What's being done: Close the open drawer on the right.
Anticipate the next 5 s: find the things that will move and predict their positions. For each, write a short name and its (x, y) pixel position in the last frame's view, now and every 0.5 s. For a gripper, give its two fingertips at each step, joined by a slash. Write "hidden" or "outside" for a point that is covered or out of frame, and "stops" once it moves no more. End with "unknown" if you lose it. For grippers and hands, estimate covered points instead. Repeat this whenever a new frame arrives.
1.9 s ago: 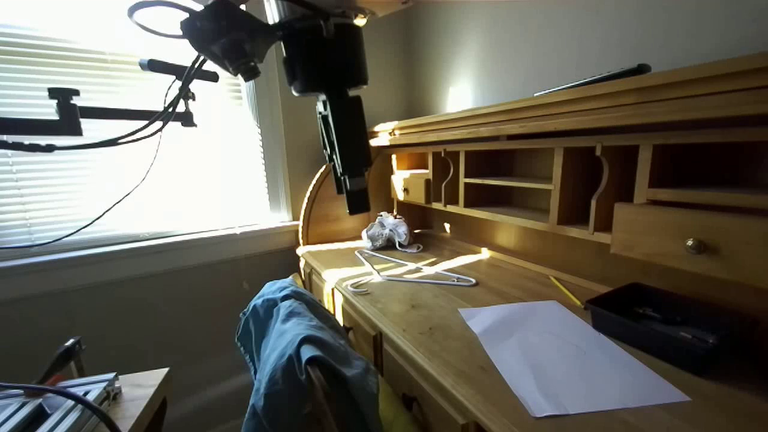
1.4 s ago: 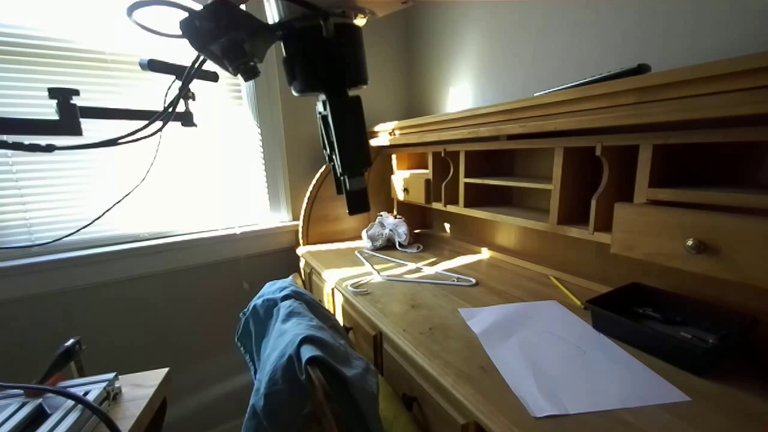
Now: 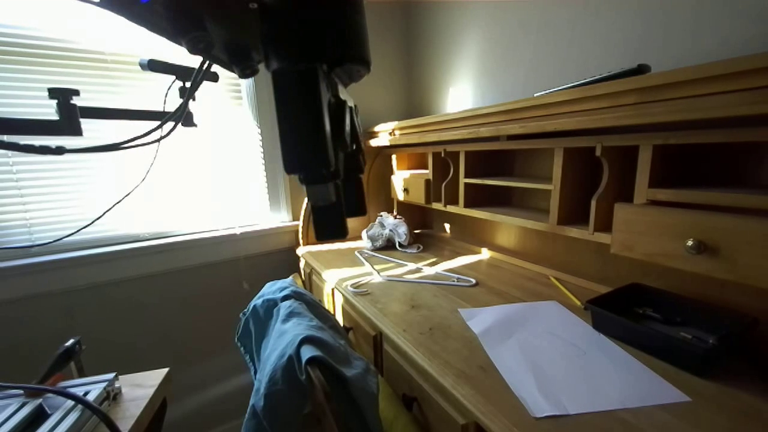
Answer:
gripper: (335, 239)/(358, 218) (309, 345)/(371, 286) outside/(407, 359) outside outside outside outside outside outside outside outside

